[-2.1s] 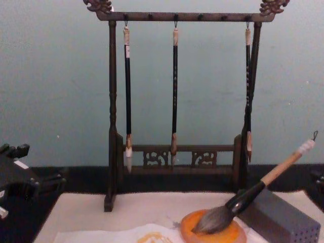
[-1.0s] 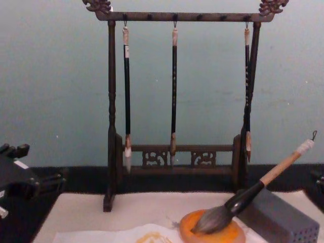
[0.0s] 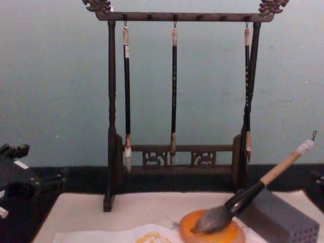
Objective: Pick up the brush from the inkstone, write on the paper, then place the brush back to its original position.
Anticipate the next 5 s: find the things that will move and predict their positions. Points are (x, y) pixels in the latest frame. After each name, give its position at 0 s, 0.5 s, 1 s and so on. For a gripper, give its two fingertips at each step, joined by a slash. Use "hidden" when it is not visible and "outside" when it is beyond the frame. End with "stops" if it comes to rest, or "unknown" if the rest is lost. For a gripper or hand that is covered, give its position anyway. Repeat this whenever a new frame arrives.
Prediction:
large calligraphy brush with wooden handle: (253, 193) (253, 193) (253, 193) (253, 193) (253, 193) (253, 193) (252, 192) (252, 192) (252, 192) (250, 182) (242, 158)
robot's right gripper: (313, 172)/outside (313, 170)/outside (303, 159)/outside (287, 148)/(313, 171) (273, 142)/(295, 169) (270, 145)/(292, 172) (271, 146)/(291, 170) (277, 152)/(286, 164) (281, 156)/(285, 161) (280, 152)/(284, 157) (270, 113)/(274, 118)

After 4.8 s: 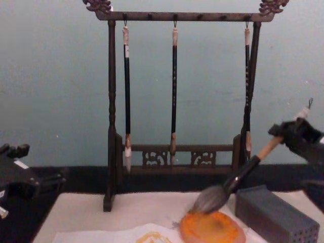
large calligraphy brush with wooden handle: (249, 167) (233, 144) (208, 140) (179, 147) (157, 162) (141, 179) (130, 189) (123, 194) (123, 196) (122, 193) (122, 189)
robot's right gripper: (277, 130)/(281, 135) (249, 99)/(254, 102) (218, 89)/(224, 89) (181, 94)/(186, 94) (155, 107)/(161, 106) (137, 120)/(143, 118) (126, 130)/(132, 127) (118, 137)/(125, 134) (119, 138)/(125, 135) (117, 137)/(123, 135) (116, 135)/(123, 132)

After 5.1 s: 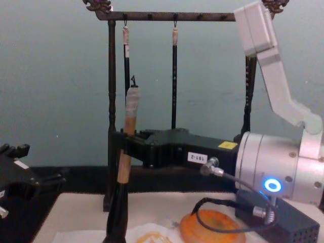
large calligraphy brush with wooden handle: (122, 188) (124, 183) (126, 176) (126, 170) (155, 153) (185, 137) (217, 141) (250, 151) (252, 165) (255, 178) (253, 187)
robot's right gripper: (116, 134)/(123, 132) (118, 131)/(124, 128) (121, 125)/(127, 123) (121, 120)/(128, 117) (138, 95)/(145, 93) (185, 84)/(191, 83) (236, 92)/(242, 93) (268, 111)/(274, 114) (280, 129)/(284, 134) (283, 144)/(287, 150) (283, 153)/(287, 159)

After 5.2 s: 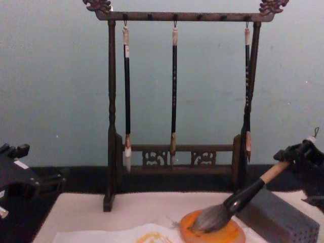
large calligraphy brush with wooden handle: (253, 190) (254, 192) (254, 193) (254, 194) (252, 196) stops
robot's right gripper: (283, 156)/(286, 161) (284, 158)/(287, 163) (284, 158)/(288, 164) (284, 161)/(288, 166) (283, 159)/(289, 169) (277, 152)/(293, 175) (275, 149)/(296, 179) (289, 160)/(311, 191) (295, 161)/outside (284, 164)/outside (281, 175)/outside

